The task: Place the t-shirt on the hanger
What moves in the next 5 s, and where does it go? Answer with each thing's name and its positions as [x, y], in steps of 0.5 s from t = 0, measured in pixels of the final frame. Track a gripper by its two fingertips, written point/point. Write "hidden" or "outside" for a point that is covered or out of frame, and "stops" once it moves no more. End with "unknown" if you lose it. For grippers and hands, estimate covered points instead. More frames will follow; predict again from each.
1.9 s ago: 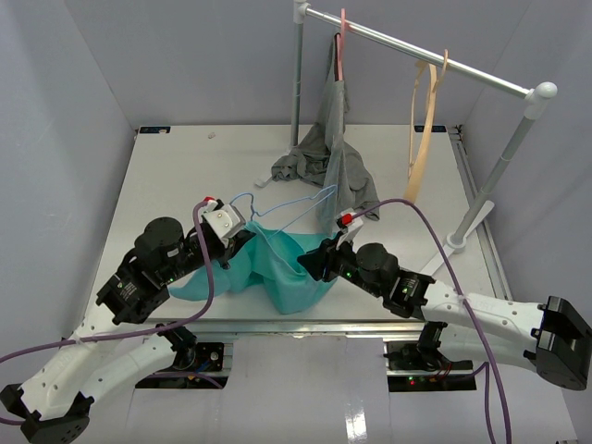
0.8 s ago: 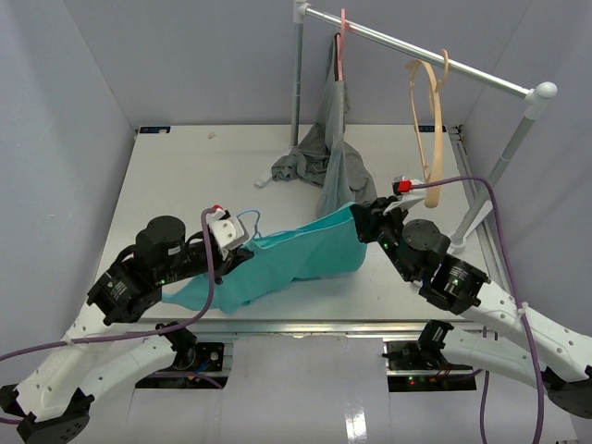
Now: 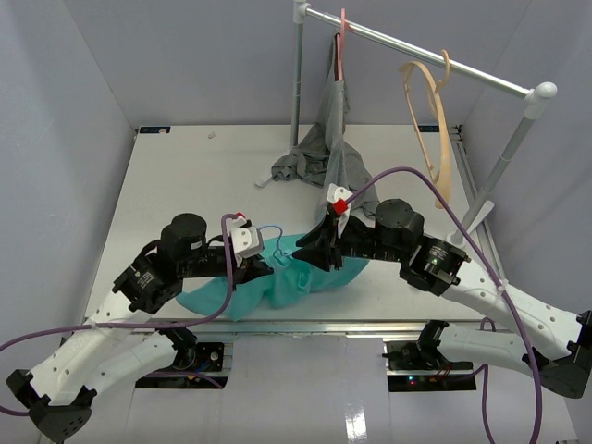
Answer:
teal t-shirt: [276, 274] [291, 281] [292, 284] [294, 285] [296, 285] [299, 283] [310, 276] stops
blue wire hanger: [284, 262] [287, 267] [287, 268] [289, 264] [299, 263] [308, 259] [310, 243] [303, 238] [298, 239] [299, 240] [303, 237]
robot's left gripper: [274, 269]/[274, 269] [277, 274]/[277, 274] [277, 277]/[277, 277] [276, 269]/[276, 269] [275, 264]/[275, 265] [260, 257]/[262, 263] [249, 241]/[257, 257] [246, 223]/[255, 238] [232, 214]/[244, 232] [251, 231]/[251, 231] [251, 234]/[251, 234]
robot's right gripper: [292, 253]/[295, 243] [290, 263]/[293, 244] [273, 261]/[273, 241] [267, 252]/[267, 251] [284, 250]/[284, 249] [296, 246]/[296, 245] [305, 232]/[305, 231] [289, 217]/[289, 216] [288, 222]/[288, 221] [288, 223]/[288, 222] [294, 221]/[294, 221]

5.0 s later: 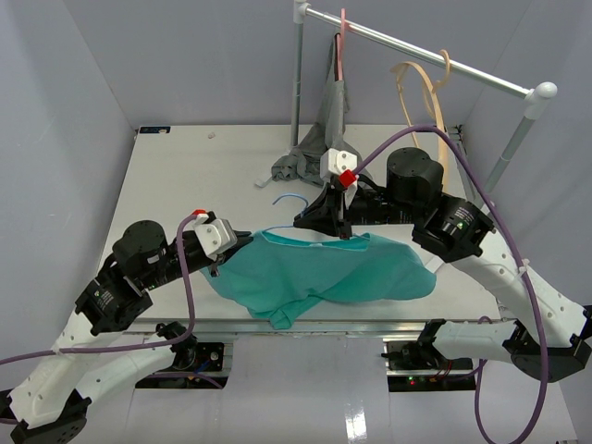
teal t-shirt: [313, 274] [321, 273] [322, 270] [324, 270] [331, 272] [333, 272] [322, 269] [331, 277] [325, 284] [311, 286] [316, 284]
blue wire hanger: [303, 237] [309, 233] [318, 232] [327, 234] [341, 239] [340, 239] [339, 238] [337, 243] [315, 246] [304, 246] [316, 242]
robot's left gripper: [251, 234]/[251, 234] [247, 219]/[260, 243] [215, 205]/[235, 222] [221, 217]/[238, 235] [226, 225]/[235, 237] [239, 224]/[239, 224] [222, 210]/[222, 210] [223, 214]/[241, 232] [268, 214]/[275, 240] [278, 238]/[280, 250] [252, 197]/[271, 236]
robot's right gripper: [294, 221]/[294, 220] [297, 218]/[297, 218] [308, 215]/[309, 215] [317, 217]/[317, 216] [332, 223]/[332, 222] [329, 222]/[329, 222] [330, 222]/[330, 222] [328, 227]/[328, 226] [302, 234]/[302, 234] [293, 235]/[293, 234] [312, 227]/[312, 226]

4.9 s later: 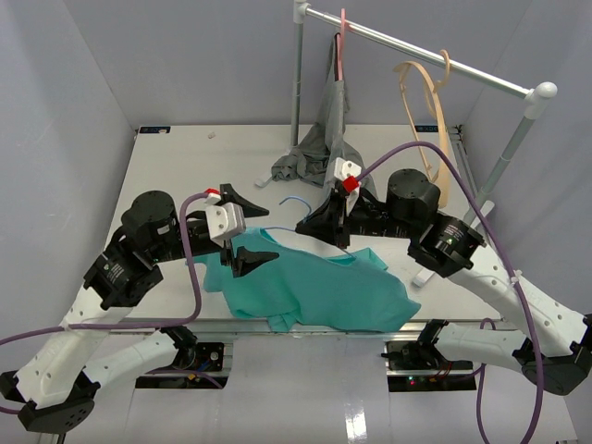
teal t-shirt: [308, 283] [338, 287] [358, 288] [370, 281] [363, 256] [356, 227] [356, 208] [362, 201] stops
blue wire hanger: [302, 241] [353, 245] [384, 241] [399, 220] [381, 185] [367, 142] [370, 113] [384, 99] [387, 102] stops
beige hanger: [427, 128] [426, 128] [430, 128] [426, 128] [428, 128] [430, 128] [429, 128] [429, 124] [421, 124] [413, 123] [412, 118]
grey t-shirt: [331, 155] [331, 155] [331, 154] [333, 150] [326, 148] [322, 145] [323, 143] stops
robot's left gripper: [270, 214]/[279, 253] [236, 181]/[266, 207] [230, 182]/[262, 199] [227, 183]/[259, 198] [229, 186]/[261, 200] [229, 190]/[261, 202] [227, 199]/[259, 212] [231, 204]/[262, 217] [235, 206]/[265, 221] [240, 208]/[269, 223] [241, 209]/[270, 224]
robot's right gripper: [296, 227]/[296, 227] [350, 230]/[350, 229] [383, 222]/[384, 222] [404, 199]/[405, 198] [356, 166]/[356, 165] [366, 107]/[366, 107] [363, 90]/[363, 90] [391, 74]/[392, 74] stops

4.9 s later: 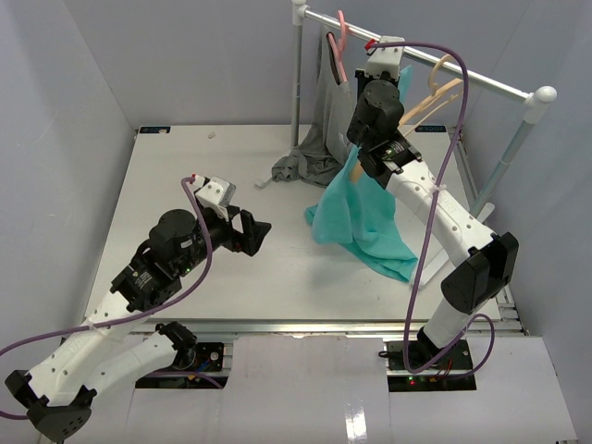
beige hanger: [412, 118] [414, 118] [417, 120] [424, 126] [423, 128] [420, 128] [418, 128] [416, 129] [413, 126] stops
robot's left gripper: [240, 208]/[269, 223] [239, 209]/[268, 226] [256, 189]/[285, 205] [304, 176]/[328, 189] [327, 156]/[348, 170] [335, 154]/[346, 162] [345, 166]/[345, 166] [305, 152]/[305, 152] [259, 154]/[292, 163] [240, 197]/[269, 207] [238, 225]/[263, 237]
robot's right gripper: [387, 73]/[387, 74] [381, 76]/[391, 77] [378, 80]/[407, 83] [378, 121]/[403, 119] [398, 131]/[425, 129] [395, 134]/[420, 132] [396, 134]/[422, 132] [393, 136]/[419, 134] [373, 143]/[411, 138] [321, 187]/[356, 172] [316, 234]/[346, 218]

